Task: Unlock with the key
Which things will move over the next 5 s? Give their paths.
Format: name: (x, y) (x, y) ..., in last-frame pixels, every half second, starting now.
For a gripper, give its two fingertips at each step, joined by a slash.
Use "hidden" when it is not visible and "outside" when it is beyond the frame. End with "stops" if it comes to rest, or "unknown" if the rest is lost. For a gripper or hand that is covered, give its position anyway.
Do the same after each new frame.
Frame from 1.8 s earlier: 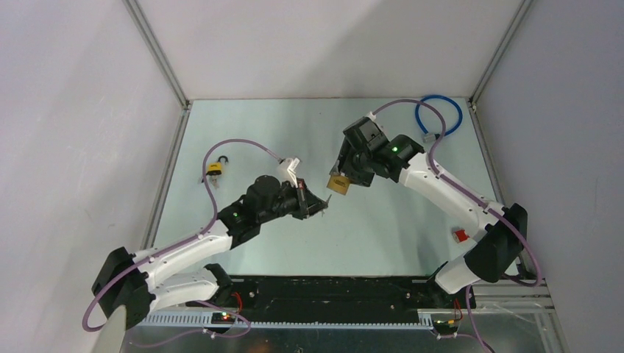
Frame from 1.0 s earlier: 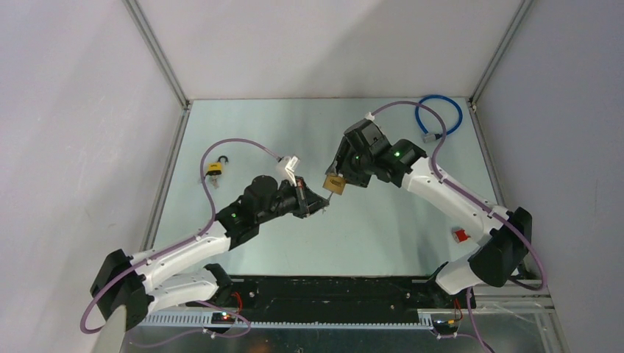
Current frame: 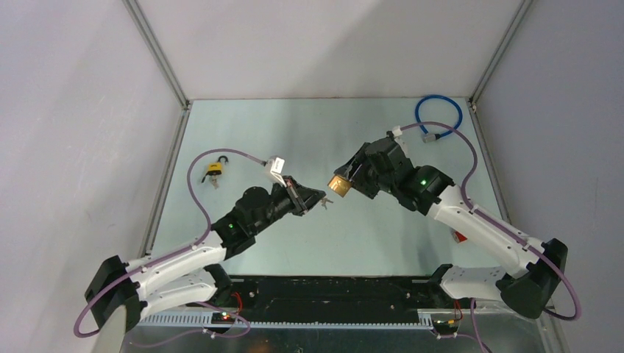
silver padlock keys on a ring: (326, 202) (317, 194) (316, 190) (316, 188) (316, 187) (317, 187) (317, 186) (318, 186) stops
robot's left gripper: (324, 192)/(324, 192) (308, 186)/(308, 186) (314, 182)/(314, 182) (313, 180)/(313, 180) (313, 179)/(313, 179) (314, 179)/(314, 179) (313, 178)/(313, 178) (316, 179)/(316, 179) (314, 177)/(314, 177) stops

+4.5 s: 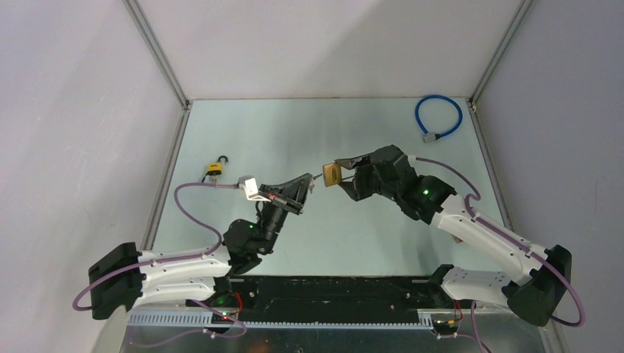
brass padlock: (335, 174) (335, 173) (335, 173) (336, 172) (337, 170) (336, 167) (333, 167) (342, 161) (348, 163) (347, 167) (345, 168)
silver padlock keys on a ring: (314, 180) (316, 181) (316, 181) (318, 181) (319, 180) (321, 179) (314, 174) (321, 181) (331, 189) stops
robot's left gripper: (309, 173)/(309, 173) (312, 175)/(312, 175) (313, 175)/(313, 175) (315, 175)/(315, 175) (316, 172)/(316, 172) (317, 175)/(317, 175) (312, 170)/(312, 170) (316, 177)/(316, 177) (331, 186)/(331, 186) stops
robot's right gripper: (337, 163)/(340, 181) (337, 162)/(339, 180) (337, 162)/(339, 180) (337, 161)/(340, 179) (337, 160)/(340, 178) (339, 156)/(342, 174) (331, 157)/(335, 174) (347, 152)/(356, 165) (344, 154)/(357, 163) (342, 158)/(356, 167) (340, 159)/(353, 167)

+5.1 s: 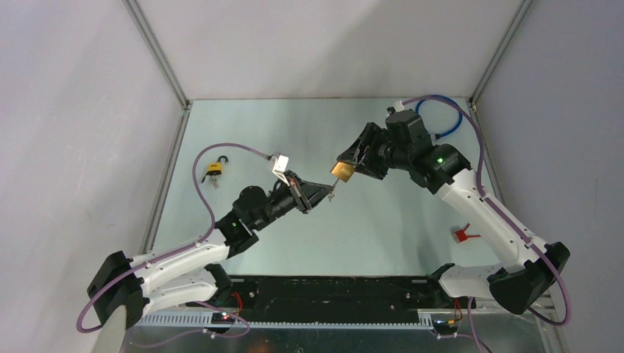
brass padlock: (344, 169) (344, 169) (344, 169) (344, 169) (344, 168) (342, 168) (340, 168) (339, 168) (339, 170) (343, 179) (342, 182)
robot's left gripper: (331, 186)/(331, 186) (330, 186)/(330, 186) (330, 186)/(330, 186) (331, 186)/(331, 186) (331, 184)/(331, 184) (330, 183)/(330, 183) (330, 184)/(330, 184) (329, 178)/(329, 178) (330, 177)/(330, 177) (338, 189)/(338, 189) (335, 191)/(345, 199)
robot's right gripper: (340, 159)/(353, 167) (340, 159)/(353, 168) (339, 160)/(353, 168) (340, 159)/(353, 168) (340, 158)/(353, 167) (338, 159)/(352, 167) (335, 159)/(348, 167) (334, 158)/(347, 167) (332, 159)/(345, 168) (337, 170)/(351, 179) (337, 173)/(351, 182)

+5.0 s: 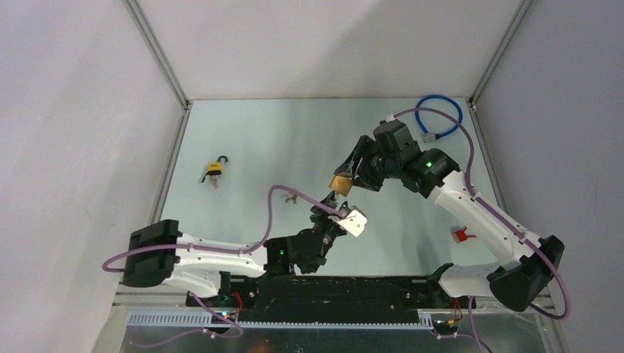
brass padlock: (342, 182) (354, 179) (343, 180) (340, 180) (328, 175) (274, 149) (240, 146) (237, 155) (233, 163) stops
silver padlock keys on a ring: (336, 198) (347, 199) hidden hidden (329, 202) hidden (239, 155) (238, 166) (240, 175) stops
robot's left gripper: (335, 191)/(346, 200) (299, 170)/(327, 184) (318, 175)/(339, 187) (328, 181)/(336, 184) (326, 181)/(326, 181) (272, 148)/(272, 148) (238, 148)/(238, 148) (231, 157)/(236, 151) (209, 159)/(222, 145) (220, 147)/(249, 141) (208, 159)/(238, 154)
robot's right gripper: (337, 173)/(351, 182) (348, 171)/(363, 177) (338, 171)/(352, 177) (331, 172)/(343, 179) (345, 161)/(361, 172) (396, 167)/(418, 172) (408, 179)/(433, 184) (409, 184)/(435, 189) (398, 173)/(426, 181) (427, 144)/(450, 159) (439, 125)/(452, 138)

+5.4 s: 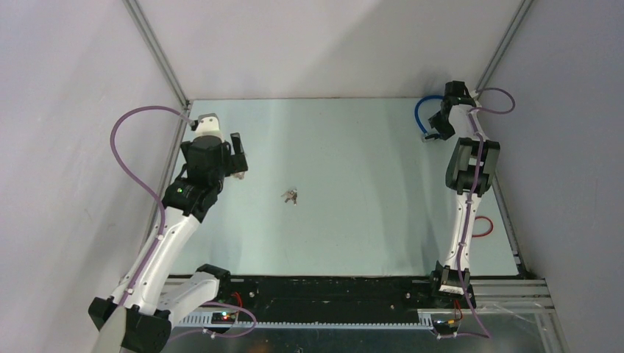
blue cable lock: (438, 118) (417, 123) (355, 170) (345, 181) stops
small bunch of silver keys: (292, 196) (292, 196) (292, 196) (292, 196) (292, 196) (292, 196) (292, 196) (293, 197) (299, 187) (306, 182) (316, 185)
robot's left gripper: (207, 159)/(238, 154) (202, 158)/(234, 152) (208, 157)/(239, 152) (246, 174)/(272, 172) (271, 185)/(288, 182) (283, 185)/(297, 182) (294, 178)/(305, 179) (292, 190)/(299, 191) (300, 187)/(300, 187) (305, 175)/(305, 175) (318, 178)/(318, 178)
robot's right gripper: (435, 129)/(443, 138) (423, 141)/(423, 141) (375, 182)/(375, 182) (361, 199)/(361, 199) (354, 190)/(372, 199) (366, 196)/(384, 205) (370, 198)/(388, 207) (372, 199)/(389, 209) (370, 195)/(387, 205) (350, 188)/(364, 193) (333, 188)/(343, 187)

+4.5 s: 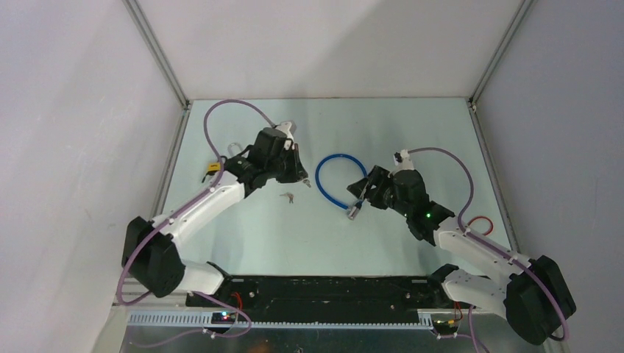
small bunch of silver keys: (306, 181) (317, 185) (321, 187) (325, 187) (325, 190) (326, 196) (329, 206) (330, 211) (327, 207) (322, 194) (316, 182)
robot's left gripper: (307, 175)/(307, 175) (318, 178)/(318, 178) (321, 178)/(321, 178) (327, 178)/(327, 178) (326, 180)/(326, 180) (312, 175)/(326, 183) (324, 192)/(330, 200) (330, 205)/(333, 209) (333, 208)/(333, 208) (319, 190)/(319, 190) (311, 175)/(311, 175)
robot's right gripper: (349, 187)/(362, 192) (333, 190)/(342, 188) (326, 200)/(332, 189) (322, 198)/(324, 191) (322, 197)/(322, 197) (327, 206)/(327, 206) (332, 215)/(332, 215) (332, 218)/(332, 218) (332, 219)/(334, 213) (332, 192)/(338, 188) (325, 179)/(328, 178)

